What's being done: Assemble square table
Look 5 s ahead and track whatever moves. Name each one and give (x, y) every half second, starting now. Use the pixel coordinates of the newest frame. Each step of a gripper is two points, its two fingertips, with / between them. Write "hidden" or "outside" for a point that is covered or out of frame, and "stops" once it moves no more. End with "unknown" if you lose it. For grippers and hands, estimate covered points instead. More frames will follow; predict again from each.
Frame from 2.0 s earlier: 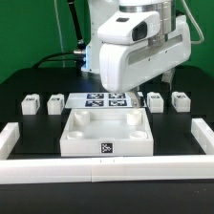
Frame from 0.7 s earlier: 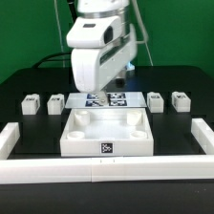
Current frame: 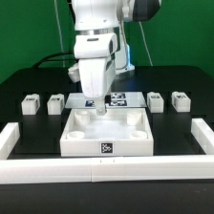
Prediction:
white square tabletop: (107, 132) (107, 132) (105, 132) (100, 132) (136, 137) (159, 140) (164, 142) stops
gripper: (101, 113)/(105, 104) (108, 123)/(112, 113) (109, 119)/(110, 117) (109, 119)/(109, 118) (127, 122)/(127, 121) (150, 126)/(149, 125) (153, 127)/(153, 126) (154, 130)/(151, 124) (155, 134)/(150, 121) (155, 134)/(150, 121) (161, 107)/(167, 97)

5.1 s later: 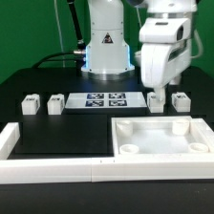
white table leg with tags: (181, 102) (181, 102) (181, 102) (181, 102) (181, 102) (181, 102) (181, 102) (182, 102) (184, 101) (182, 94) (177, 70)
gripper: (167, 100)/(178, 92) (176, 98)/(195, 91) (175, 100)/(204, 97) (181, 93)/(209, 91) (176, 89)/(203, 89) (179, 95)/(206, 95) (174, 100)/(200, 101) (176, 102)/(198, 103) (181, 102)/(193, 103) (179, 96)/(191, 96) (171, 69)/(185, 69)

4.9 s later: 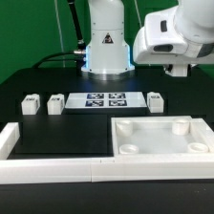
white table leg with tags: (176, 69) (181, 74) (179, 71) (198, 81) (212, 90) (207, 101) (201, 112) (200, 120) (201, 126) (200, 127) (199, 127)
gripper: (170, 67)/(184, 67) (175, 74)/(189, 73) (170, 65)/(186, 63) (183, 75)/(200, 73) outside (201, 90)/outside (191, 104)/(209, 102) (195, 113)/(212, 111) (193, 120)/(211, 118) (192, 120)/(209, 118) (181, 121)/outside

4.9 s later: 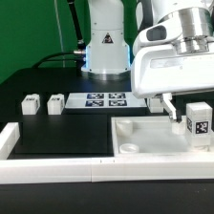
gripper: (182, 121)/outside (181, 121)/outside (179, 120)/outside (182, 121)/outside (191, 120)/(212, 119) (190, 119)/(208, 122) (189, 118)/(200, 124) (181, 119)/outside (180, 122)/outside (189, 122)/(212, 121) (189, 121)/(205, 124)

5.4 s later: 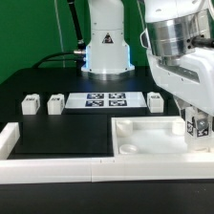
gripper: (189, 120)/(199, 126) (187, 120)/outside (182, 125)/outside (192, 124)/(212, 122) (194, 122)/(211, 126) (198, 122)/(207, 129) (182, 127)/outside (184, 128)/outside (191, 128)/(211, 128) (195, 125)/(206, 130) (194, 125)/(202, 132)

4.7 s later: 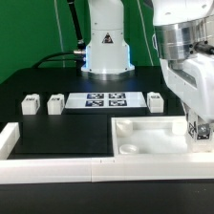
gripper: (194, 125)/(201, 131) (189, 123)/outside (182, 127)/outside (190, 129)/outside (190, 129)/(209, 131) (194, 126)/(202, 133) (197, 126)/(201, 133) (199, 127)/(195, 134) (200, 124)/(194, 138) (203, 101)/(198, 114) (203, 102)/(199, 114)

